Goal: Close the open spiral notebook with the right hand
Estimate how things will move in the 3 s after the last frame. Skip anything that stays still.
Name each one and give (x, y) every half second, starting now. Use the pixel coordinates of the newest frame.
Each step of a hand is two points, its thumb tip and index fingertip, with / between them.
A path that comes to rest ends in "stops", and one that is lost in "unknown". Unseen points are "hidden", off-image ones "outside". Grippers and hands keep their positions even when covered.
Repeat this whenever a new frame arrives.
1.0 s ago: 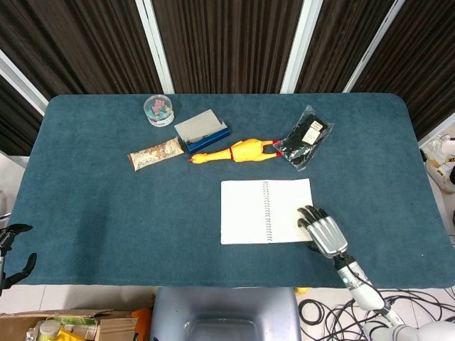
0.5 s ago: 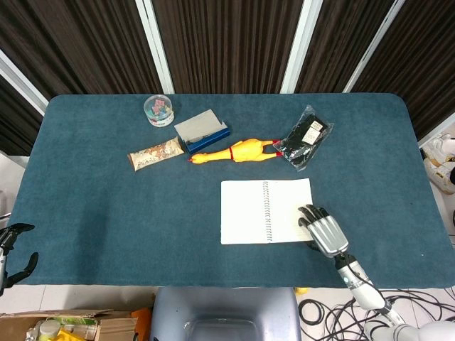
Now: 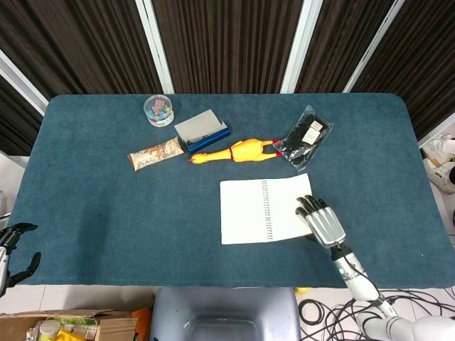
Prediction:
spiral notebook with tan cover: (266, 210) (263, 208) (250, 209) (246, 210) stops
right robot hand: (303, 234)/(296, 213) (295, 233)/(280, 199) (276, 230)/(259, 193) (255, 225)/(240, 194) (247, 222)/(233, 196) (252, 217)/(240, 193) (262, 216)/(252, 187)

